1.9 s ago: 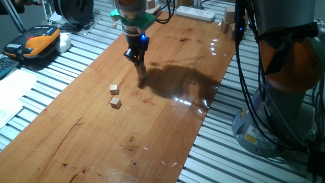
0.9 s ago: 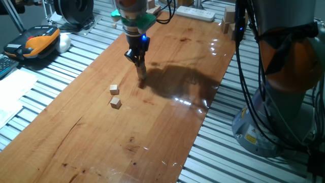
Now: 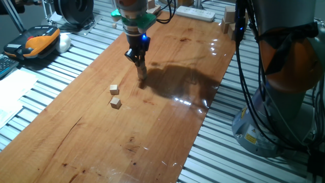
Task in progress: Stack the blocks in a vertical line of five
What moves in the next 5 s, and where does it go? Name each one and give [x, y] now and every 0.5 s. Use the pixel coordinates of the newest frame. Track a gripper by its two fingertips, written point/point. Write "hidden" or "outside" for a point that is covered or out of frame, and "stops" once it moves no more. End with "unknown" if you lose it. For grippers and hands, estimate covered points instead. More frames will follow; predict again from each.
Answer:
gripper: [139, 64]/[141, 62] [139, 63]/[140, 62] [138, 64]/[140, 62] [137, 65]/[141, 61] [136, 63]/[141, 59] [131, 58]/[135, 54] [126, 56]/[126, 56] [124, 60]/[124, 60] [122, 63]/[122, 63] [115, 71]/[115, 71] [114, 80]/[114, 80]

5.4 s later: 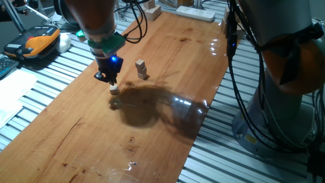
gripper: [113, 83]/[113, 83] [113, 88]/[113, 88] [112, 90]/[112, 90] [112, 90]/[112, 90] [112, 88]/[112, 88] [110, 84]/[110, 84] [110, 84]/[110, 84] [109, 85]/[112, 84] [107, 85]/[114, 83] stops

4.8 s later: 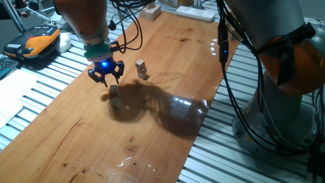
gripper: [108, 84]/[115, 82] [109, 84]/[115, 83] [108, 85]/[116, 83] [108, 86]/[118, 84] [109, 86]/[117, 85] [108, 86]/[119, 85] [108, 87]/[119, 86] [109, 89]/[118, 87] stops

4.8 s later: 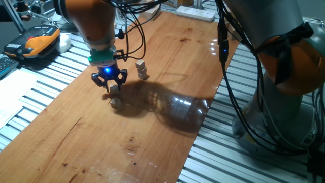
small wooden cube: [114, 89] [114, 89] [114, 89] [114, 89] [114, 85] [116, 79] [120, 74] [125, 68] [131, 63] [132, 60] [135, 58]
gripper: [110, 90]/[117, 89] [110, 89]/[117, 88] [110, 89]/[117, 88] [113, 89]/[116, 88] [112, 84]/[115, 84] [113, 79]/[116, 78] [117, 74]/[120, 73] [122, 69]/[125, 68] [127, 64]/[129, 62] [130, 60]/[132, 59] [133, 58]/[135, 56]

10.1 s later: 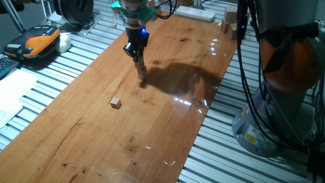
gripper: [137, 60]/[139, 58] [136, 61]/[140, 57] [135, 59]/[139, 55] [129, 53]/[134, 50] [127, 52]/[128, 52] [126, 51]/[126, 51] [125, 49]/[125, 49] [120, 50]/[120, 50] [116, 54]/[116, 54] [112, 61]/[112, 61] [111, 62]/[111, 62]

